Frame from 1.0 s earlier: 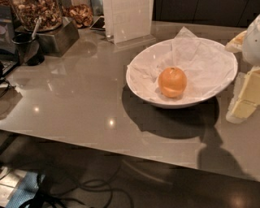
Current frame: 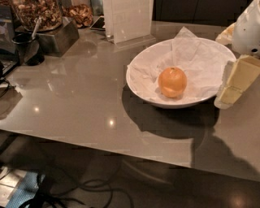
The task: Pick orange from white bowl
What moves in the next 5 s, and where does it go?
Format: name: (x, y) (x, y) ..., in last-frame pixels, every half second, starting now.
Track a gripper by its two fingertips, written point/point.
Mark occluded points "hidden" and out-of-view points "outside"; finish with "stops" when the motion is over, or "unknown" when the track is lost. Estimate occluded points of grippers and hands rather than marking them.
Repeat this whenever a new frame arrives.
robot gripper: (221, 106)/(218, 40) (213, 99)/(211, 38) (204, 92)/(203, 36) (197, 87)/(196, 35) (189, 84)/(186, 35) (185, 85)/(186, 39) (182, 87)/(183, 43) (179, 85)/(180, 49) (179, 87)/(180, 48) (175, 90)/(175, 55) (172, 94)/(172, 61)

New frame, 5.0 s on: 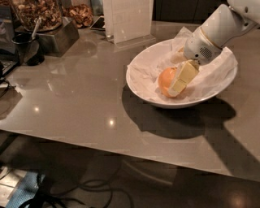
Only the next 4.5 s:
orange: (172, 82) (172, 82) (172, 82) (172, 82) (172, 82) (172, 82) (172, 82) (174, 80) (180, 72) (188, 63)
robot gripper: (172, 94)/(172, 61) (171, 96)/(171, 63) (171, 98)/(171, 66) (170, 99)/(171, 68) (169, 99)/(170, 70) (167, 99)/(169, 72) (167, 98)/(168, 74) (168, 93)/(169, 73) (173, 85)/(174, 66) (182, 76)/(182, 56)

